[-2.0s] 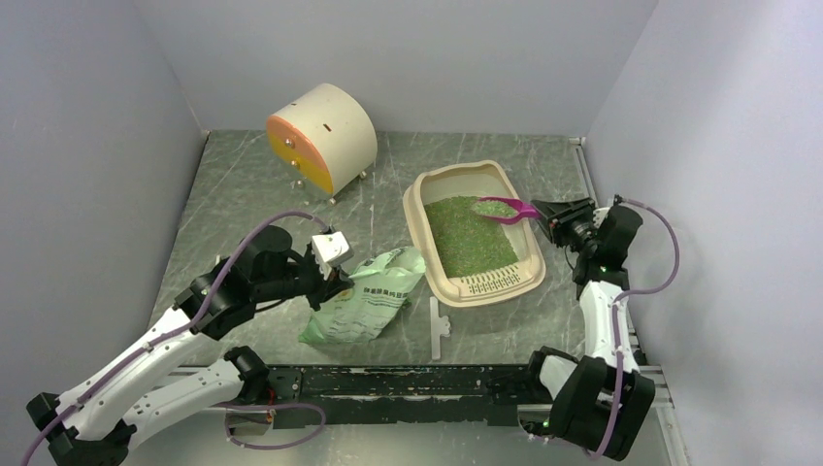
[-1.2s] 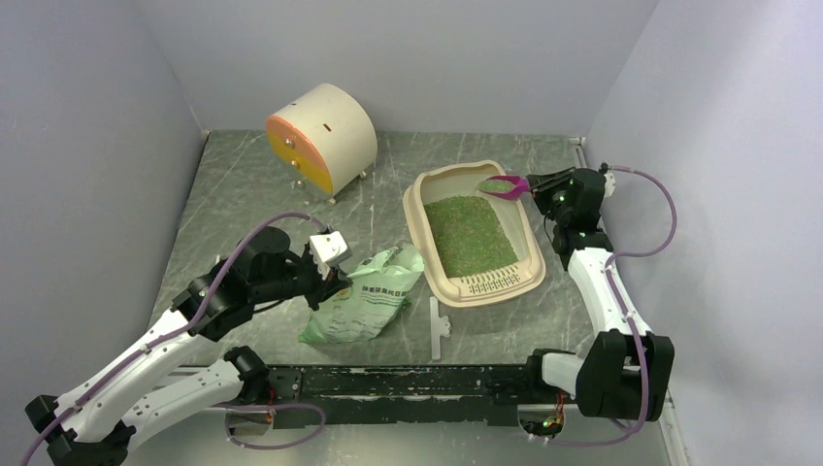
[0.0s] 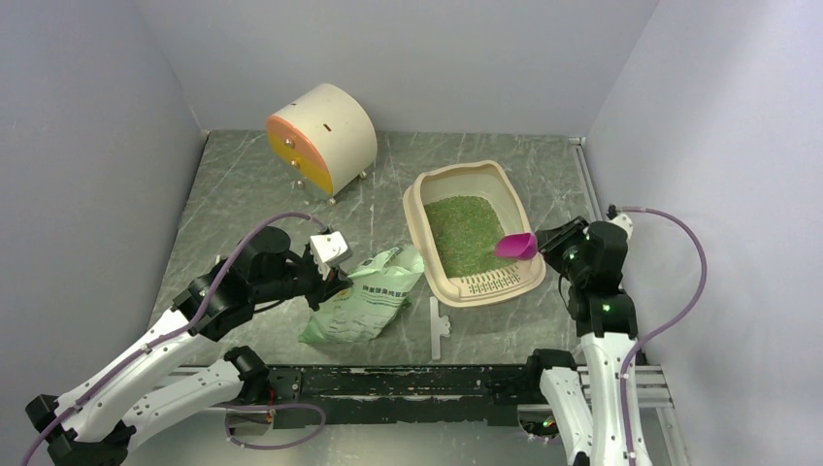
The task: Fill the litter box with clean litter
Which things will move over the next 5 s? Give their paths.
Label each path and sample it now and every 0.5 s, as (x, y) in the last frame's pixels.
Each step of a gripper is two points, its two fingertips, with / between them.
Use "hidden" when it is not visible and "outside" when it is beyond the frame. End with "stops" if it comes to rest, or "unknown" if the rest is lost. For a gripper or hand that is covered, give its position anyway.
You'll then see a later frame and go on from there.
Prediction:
magenta plastic scoop: (525, 245) (517, 237) (505, 240) (494, 242) (499, 252) (563, 216) (580, 228) (566, 244) (557, 256) (563, 259) (567, 261)
robot's right gripper: (540, 233)/(546, 239) (528, 221)/(536, 226) (514, 224)/(521, 227) (507, 224)/(514, 227) (514, 235)/(520, 239) (585, 214)/(588, 222) (599, 232)/(598, 240) (579, 249)/(577, 257) (575, 257)/(572, 275) (596, 240)/(593, 270) (555, 204)/(567, 224)

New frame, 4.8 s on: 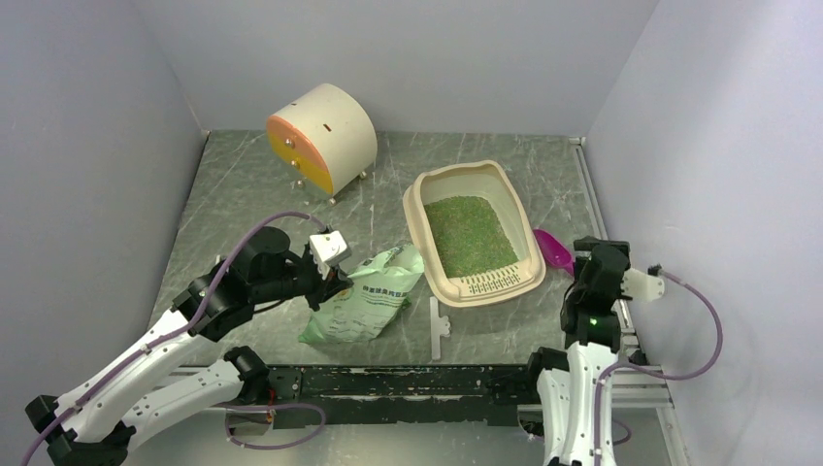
light green litter bag: (364, 299) (364, 299) (361, 302) (358, 305) (355, 305) (358, 304) (358, 305) (338, 282) (333, 282) stops
robot's left gripper: (353, 280)/(353, 281) (352, 281)/(353, 282) (346, 288)/(346, 289) (341, 296)/(341, 297) (340, 297)/(340, 298) (342, 293)/(342, 293) (344, 287)/(344, 288) (343, 265)/(343, 265) (309, 227)/(346, 245) (263, 227)/(295, 219) (290, 245)/(309, 239)
robot's right gripper: (590, 238)/(593, 268) (457, 225)/(473, 213) (415, 294)/(413, 254) (397, 301)/(392, 265) (387, 277)/(387, 277) (420, 257)/(420, 256) (405, 281)/(400, 237) (364, 300)/(356, 258) (377, 240)/(394, 208) (388, 224)/(405, 210) (390, 229)/(405, 215)

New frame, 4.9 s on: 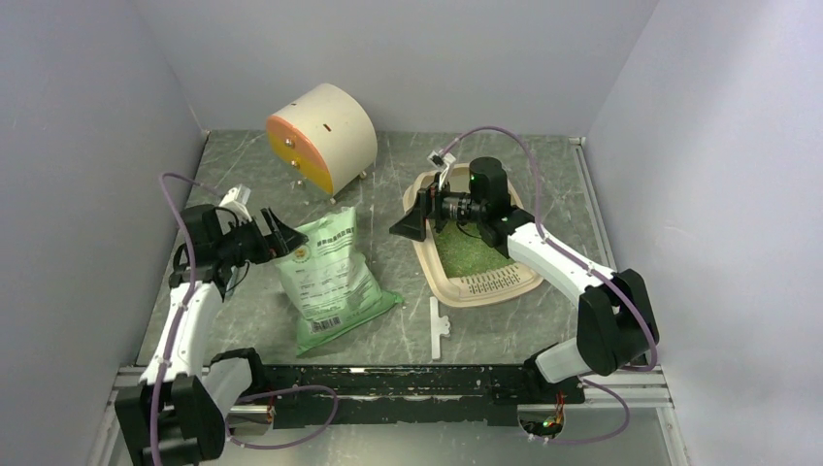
light green litter bag: (329, 279) (331, 279) (336, 277) (339, 275) (339, 269) (342, 264) (343, 266) (340, 273) (337, 276) (339, 277) (348, 276)
robot's left gripper: (283, 245)/(306, 238) (311, 246)/(312, 246) (319, 251)/(320, 251) (324, 252)/(324, 252) (323, 244)/(323, 245) (324, 245)/(325, 246) (331, 248)/(331, 249) (331, 251)/(331, 252) (330, 254)/(330, 254) (329, 253)/(329, 254) (320, 221)/(329, 242)
robot's right gripper: (390, 228)/(405, 214) (387, 234)/(401, 222) (376, 249)/(384, 232) (370, 238)/(370, 229) (380, 223)/(380, 223) (413, 235)/(413, 234) (383, 250)/(392, 212) (347, 254)/(349, 211) (367, 265)/(365, 226) (383, 252)/(382, 249) (389, 247)/(389, 247)

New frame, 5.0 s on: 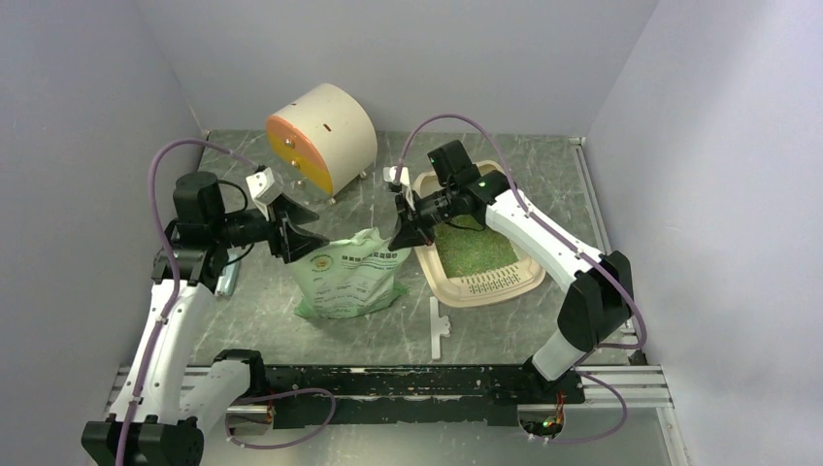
light green litter bag: (348, 275) (348, 274) (348, 278) (347, 282) (346, 283) (345, 283) (344, 283) (342, 285) (341, 287) stops
robot's left gripper: (319, 218)/(329, 240) (351, 228)/(357, 256) (371, 246)/(372, 251) (365, 257)/(366, 258) (361, 249)/(362, 250) (362, 261)/(363, 262) (353, 263)/(353, 263) (353, 264)/(353, 265) (356, 271)/(357, 272) (357, 276)/(358, 276) (361, 281)/(361, 281)
robot's right gripper: (388, 247)/(388, 247) (386, 243)/(386, 243) (389, 250)/(389, 250) (392, 270)/(392, 253) (387, 249)/(388, 249) (387, 265)/(387, 265) (390, 262)/(390, 261) (399, 275)/(401, 233) (378, 284)/(374, 251) (386, 277)/(386, 239) (376, 296)/(370, 265)

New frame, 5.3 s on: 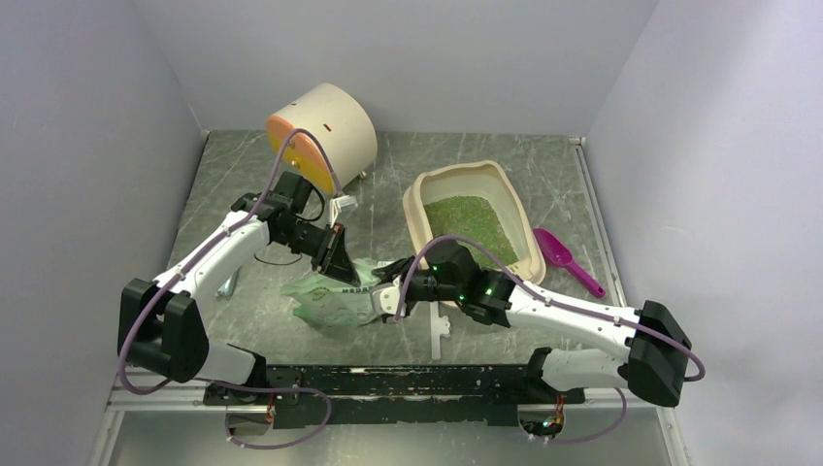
robot's left gripper: (360, 283)/(360, 283) (348, 267)/(355, 276) (351, 272)/(352, 272) (349, 278)/(349, 278) (338, 263)/(345, 268) (363, 271)/(369, 281) (365, 271)/(365, 272) (362, 279)/(362, 279) (359, 275)/(360, 281) (364, 280)/(364, 281) (366, 285)/(366, 285)
robot's right gripper: (374, 282)/(372, 272) (376, 267)/(376, 267) (380, 276)/(381, 248) (370, 279)/(370, 266) (373, 269)/(373, 268) (377, 263)/(377, 260) (400, 242)/(420, 213) (380, 273)/(388, 257) (379, 271)/(379, 271) (381, 278)/(381, 278) (384, 273)/(386, 278)

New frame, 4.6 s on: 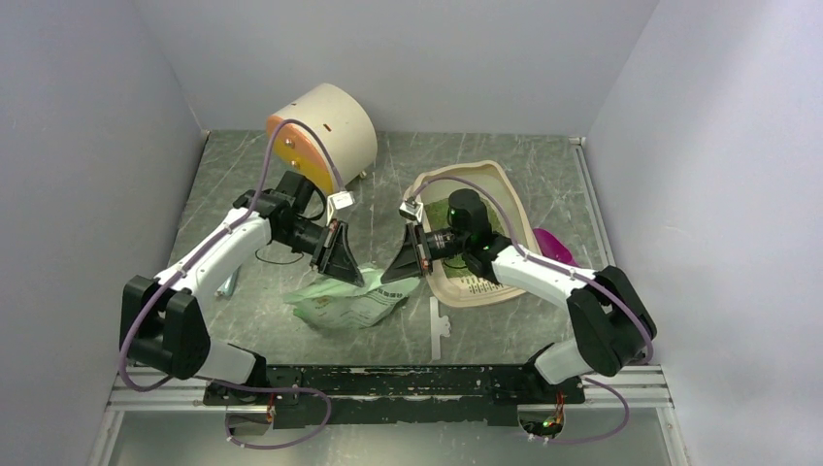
robot's left gripper: (364, 283)/(364, 283) (365, 286)/(365, 286) (364, 283)/(364, 283) (349, 250)/(359, 271) (355, 261)/(364, 300) (356, 259)/(362, 292) (358, 281)/(359, 288) stops
robot's right gripper: (382, 279)/(382, 279) (378, 265)/(381, 271) (367, 280)/(367, 280) (370, 278)/(370, 278) (369, 275)/(369, 275) (368, 273)/(368, 273) (382, 243)/(388, 245) (405, 289)/(409, 252) (393, 283)/(393, 282) (391, 296)/(394, 256) (378, 282)/(378, 281)

